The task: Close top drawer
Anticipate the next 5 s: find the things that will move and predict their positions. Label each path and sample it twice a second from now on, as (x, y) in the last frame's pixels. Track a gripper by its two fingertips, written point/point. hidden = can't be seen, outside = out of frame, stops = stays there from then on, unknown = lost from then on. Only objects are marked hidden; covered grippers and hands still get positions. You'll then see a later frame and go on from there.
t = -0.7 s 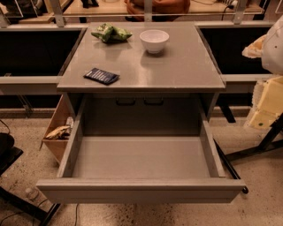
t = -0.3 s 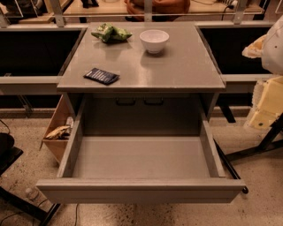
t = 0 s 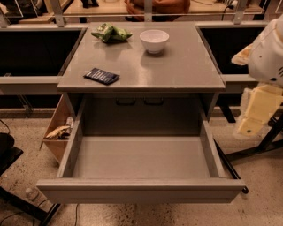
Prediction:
grey top drawer: (141, 147) (141, 147) (141, 147) (141, 147) (141, 147) (141, 147) (141, 145) (141, 142) (142, 138) (141, 130) (141, 122)
robot gripper with yellow fingers: (232, 60)/(239, 136) (218, 127)/(218, 171) (209, 174)/(207, 197) (202, 210)/(201, 218) (192, 222)/(191, 224) (181, 212)/(181, 218) (176, 205)/(176, 211) (174, 199)/(174, 206) (172, 194)/(172, 200) (169, 184)/(169, 190) (168, 177)/(168, 182)

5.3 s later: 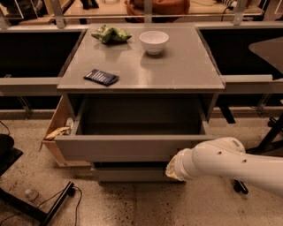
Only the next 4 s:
grey top drawer: (141, 118) (141, 112) (141, 106) (141, 105) (141, 103) (141, 102) (141, 98) stops
robot gripper with yellow fingers: (167, 169)/(167, 174) (165, 154)/(165, 158) (164, 140)/(163, 145) (164, 139)/(164, 144) (165, 139)/(164, 143) (165, 135)/(164, 147) (168, 124)/(164, 162) (167, 127)/(164, 155) (167, 136)/(165, 146)

